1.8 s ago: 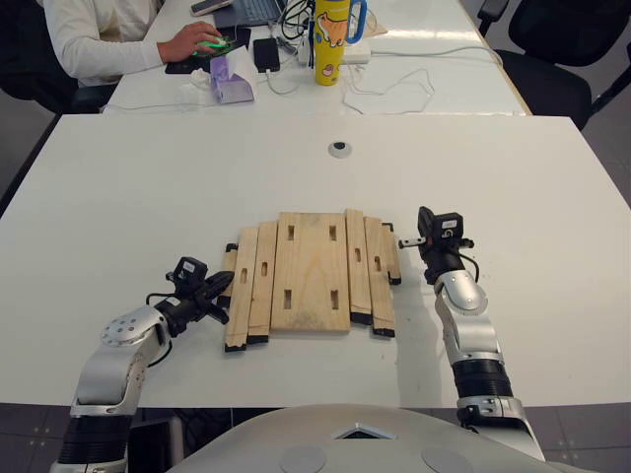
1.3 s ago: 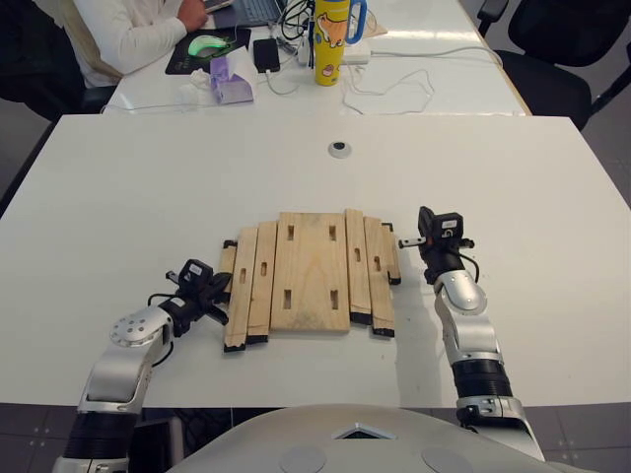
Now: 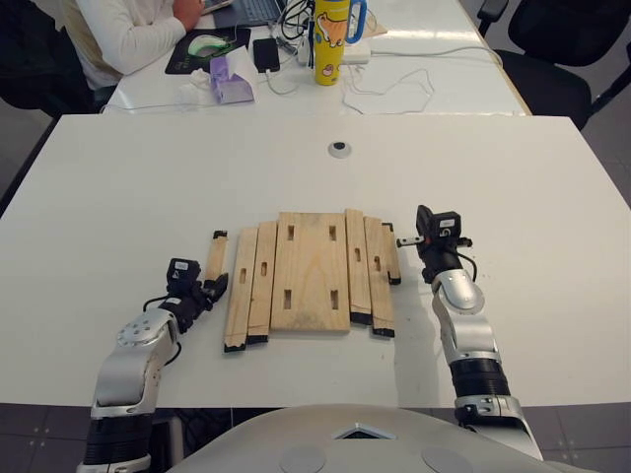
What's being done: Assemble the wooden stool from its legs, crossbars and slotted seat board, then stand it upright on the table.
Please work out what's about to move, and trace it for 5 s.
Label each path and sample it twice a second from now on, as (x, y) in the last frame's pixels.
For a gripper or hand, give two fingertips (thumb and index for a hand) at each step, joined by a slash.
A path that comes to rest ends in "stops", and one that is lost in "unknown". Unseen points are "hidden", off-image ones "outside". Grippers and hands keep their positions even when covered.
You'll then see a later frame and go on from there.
short wooden crossbar: (215, 262) (217, 259) (225, 202) (281, 171) (307, 186) (310, 196) (342, 187) (375, 177) (387, 202) (394, 234) (396, 245)
left gripper: (211, 279)/(228, 273) (206, 270)/(222, 272) (211, 216)/(228, 221) (262, 186)/(279, 195) (287, 198)/(303, 210) (290, 208)/(306, 220) (270, 197)/(288, 209) (250, 186)/(271, 197) (233, 193)/(249, 199) (217, 203)/(225, 205) (212, 205)/(217, 205)
right gripper: (418, 207)/(422, 205) (418, 206)/(422, 204) (397, 180)/(400, 177) (329, 169)/(329, 164) (326, 165)/(327, 158) (323, 169)/(327, 161) (359, 160)/(365, 152) (395, 152)/(404, 143) (409, 180)/(418, 172) (418, 218)/(427, 210) (419, 231)/(430, 223)

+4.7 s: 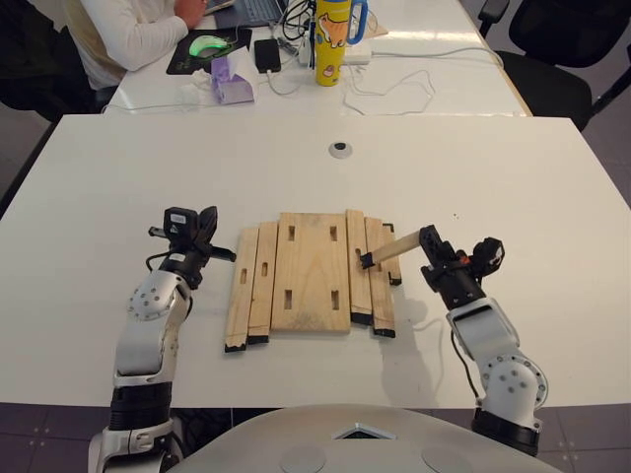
short wooden crossbar: (396, 247) (395, 243) (394, 239) (393, 236) (397, 232) (398, 229) (394, 228) stops
slotted wooden leg: (358, 266) (360, 265) (362, 265) (365, 264) (378, 261) (389, 258) stops
slotted wooden leg: (379, 277) (381, 277) (384, 276) (386, 276) (402, 274) (415, 273) stops
short wooden crossbar: (391, 253) (394, 253) (396, 253) (398, 253) hidden hidden hidden (424, 249) stops
left gripper: (211, 207)/(216, 207) (212, 203)/(217, 203) (213, 200)/(218, 200) stops
right gripper: (421, 234)/(431, 226) (418, 229)/(429, 221) (416, 224)/(427, 216) (413, 219)/(425, 211) (409, 214)/(420, 207) (404, 211)/(414, 203) (391, 217)/(403, 205) (415, 121)/(429, 116) (404, 140)/(414, 138) (402, 155)/(407, 154) (399, 111)/(404, 109)
person's hand: (203, 2)/(207, 0) (207, 3)/(209, 3) (210, 3)/(210, 6) (214, 4)/(212, 9) (218, 5)/(217, 11) (221, 6)/(220, 11) (217, 4)/(216, 9) (214, 3)/(215, 8) (212, 3)/(213, 7) stops

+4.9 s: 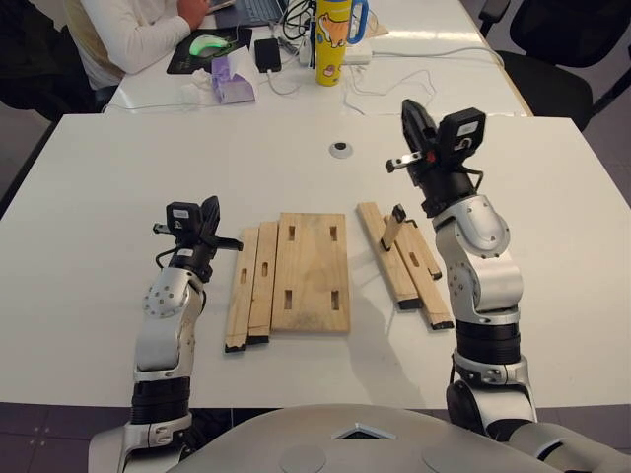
short wooden crossbar: (392, 228) (395, 229) (394, 229) (393, 229) (392, 229) (390, 228) (385, 228) (381, 224) (377, 205) (355, 183) (338, 197)
slotted wooden leg: (387, 256) (387, 256) (387, 256) (387, 256) (387, 256) (386, 255) (381, 254) (376, 250) (363, 228) (336, 196) (319, 204)
left gripper: (213, 197)/(217, 196) (213, 195)/(217, 194) (206, 201)/(210, 200) (201, 206)/(205, 205) (201, 209)/(204, 208) (202, 208)/(206, 207) (203, 207)/(206, 206) (203, 204)/(207, 203) (223, 200)/(226, 198) (268, 196)/(271, 192) (287, 193)/(291, 186)
right gripper: (403, 102)/(408, 100) (384, 151)/(388, 149) (398, 210)/(401, 206) (407, 262)/(410, 256) (395, 283)/(408, 274) (395, 284)/(410, 275) (381, 280)/(401, 268) (378, 275)/(398, 262) (371, 255)/(390, 240) (351, 229)/(370, 208) (345, 236)/(358, 212)

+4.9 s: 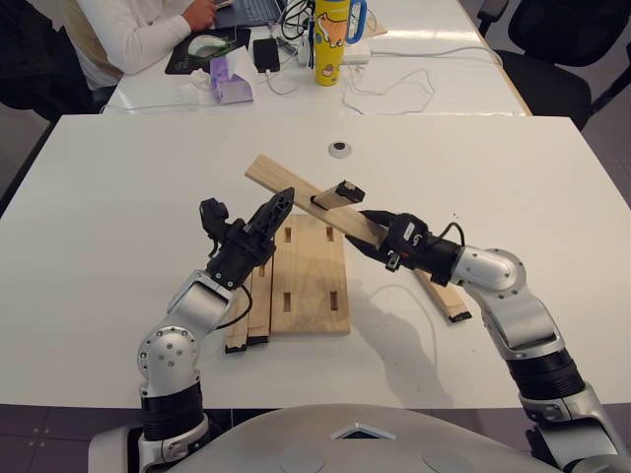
short wooden crossbar: (337, 196) (339, 202) (341, 208) (332, 202) (281, 175) (216, 154) (223, 172) (238, 173) (244, 170) (244, 164) (260, 163)
slotted wooden leg: (319, 203) (316, 210) (314, 217) (301, 213) (255, 198) (199, 186) (204, 205) (217, 204) (220, 201) (220, 195) (232, 191)
slotted wooden seat board: (310, 273) (310, 273) (310, 273) (310, 273) (310, 273) (310, 273) (310, 273) (308, 271) (309, 257) (334, 223) (336, 222)
left gripper: (289, 194)/(293, 187) (279, 190)/(282, 182) (268, 186)/(272, 177) (257, 181)/(261, 173) (208, 175)/(209, 167) (146, 173)/(143, 165) (152, 191)/(150, 183) (165, 187)/(166, 179) (169, 181)/(170, 172) (169, 176)/(169, 167) (184, 170)/(185, 161)
right gripper: (345, 235)/(359, 211) (342, 242)/(355, 218) (339, 250)/(352, 226) (337, 248)/(348, 223) (339, 242)/(352, 210) (363, 317)/(358, 282) (350, 337)/(347, 302) (335, 339)/(335, 305) (323, 317)/(329, 286) (339, 270)/(354, 247) (330, 272)/(346, 251)
person's hand: (214, 3)/(215, 9) (214, 3)/(215, 9) (214, 3)/(215, 9) (214, 3)/(215, 9) (214, 3)/(215, 9) (214, 3)/(215, 9) (198, 1)/(202, 5) (204, 2)/(207, 7) stops

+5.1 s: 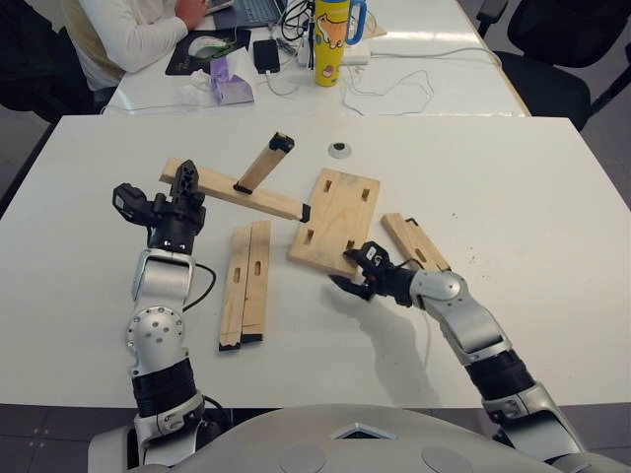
short wooden crossbar: (264, 164) (272, 182) (281, 188) (292, 194) (307, 202) (322, 211) (319, 213) stops
slotted wooden leg: (235, 190) (234, 192) (244, 196) (254, 198) (265, 195) (277, 192) (273, 193) stops
slotted wooden leg: (236, 289) (236, 289) (236, 289) (236, 289) (236, 289) (236, 289) (236, 289) (236, 289) (236, 289) (235, 289) (216, 260)
left gripper: (187, 169)/(189, 160) (195, 165)/(200, 155) (207, 166)/(213, 157) (220, 167)/(228, 159) (241, 164)/(253, 157) (262, 161)/(278, 156) (217, 162)/(236, 159) (173, 163)/(194, 163) (206, 249)/(224, 253) (221, 272)/(237, 277) (205, 245)/(219, 246)
right gripper: (328, 275)/(343, 253) (334, 257)/(349, 234) (335, 257)/(350, 234) (336, 256)/(351, 234) (341, 252)/(356, 230) (345, 248)/(362, 227) (350, 248)/(368, 227) (355, 247)/(374, 228) (359, 249)/(378, 230) (357, 251)/(376, 232) (359, 244)/(379, 226)

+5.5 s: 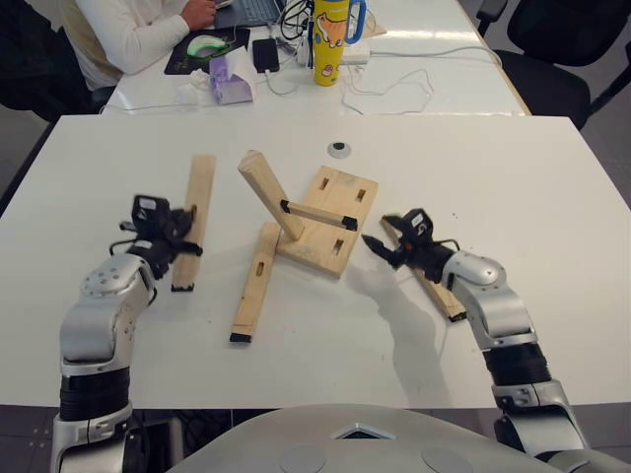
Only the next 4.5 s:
short wooden crossbar: (318, 215) (318, 215) (318, 215) (318, 215) (318, 215) (327, 187) (325, 188) (352, 195) (374, 200) (395, 205)
slotted wooden leg: (273, 196) (273, 196) (273, 196) (273, 196) (273, 196) (290, 162) (289, 163) (311, 171) (328, 181) (346, 191)
short wooden crossbar: hidden (429, 246) (429, 246) (429, 246) (429, 246) (429, 246) (429, 246) (431, 246) (436, 247) (442, 247)
slotted wooden seat board: (328, 221) (328, 221) (328, 221) (328, 221) (328, 221) (342, 205) (342, 205) (352, 208) (363, 209) (375, 211)
slotted wooden leg: (193, 224) (228, 91) (251, 71) (271, 79) (292, 87) (409, 17) (465, 30) (479, 101) (470, 142) (461, 184)
left gripper: (184, 210)/(195, 207) (207, 69)/(227, 70) (225, 49)/(246, 55) (243, 59)/(262, 71) (260, 69)/(278, 87) (138, 55)/(162, 62) (245, 182)/(257, 184) (295, 173)/(304, 182) (304, 158)/(315, 169) (313, 143)/(326, 157)
right gripper: (362, 235)/(384, 217) (362, 70)/(358, 36) (353, 32)/(345, 1) (342, 25)/(335, 3) (330, 18)/(324, 5) (463, 0)/(478, 0) (521, 0)/(532, 0) (510, 76)/(519, 61) (500, 119)/(508, 105) (491, 163)/(498, 150)

